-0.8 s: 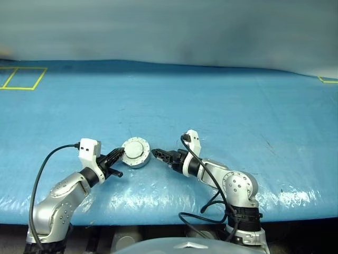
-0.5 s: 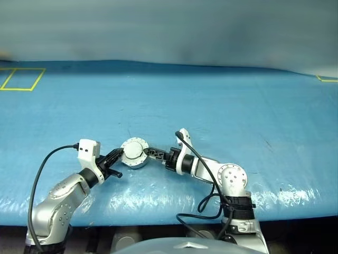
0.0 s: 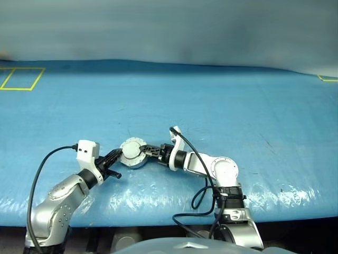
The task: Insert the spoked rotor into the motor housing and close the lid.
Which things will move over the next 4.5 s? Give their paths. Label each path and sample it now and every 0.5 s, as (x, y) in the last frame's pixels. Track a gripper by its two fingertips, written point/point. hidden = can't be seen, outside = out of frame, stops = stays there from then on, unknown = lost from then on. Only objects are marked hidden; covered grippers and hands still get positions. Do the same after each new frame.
round silver motor housing: (134, 153) (133, 153) (136, 138) (139, 122) (137, 114) (135, 121) (132, 128) (137, 109) (151, 95) (151, 100)
left gripper: (122, 151)/(121, 149) (120, 150)/(119, 148) (121, 136)/(121, 138) (122, 122)/(123, 127) (126, 113)/(127, 120) (129, 116)/(129, 124) (132, 120)/(131, 128) (139, 101)/(138, 109) (154, 88)/(153, 96) (157, 93)/(155, 101)
right gripper: (139, 148)/(143, 154) (139, 148)/(143, 154) (144, 134)/(147, 140) (149, 119)/(151, 126) (149, 110)/(151, 118) (146, 117)/(148, 124) (144, 124)/(146, 131) (158, 141)/(174, 132) (164, 150)/(185, 137) (163, 150)/(183, 138)

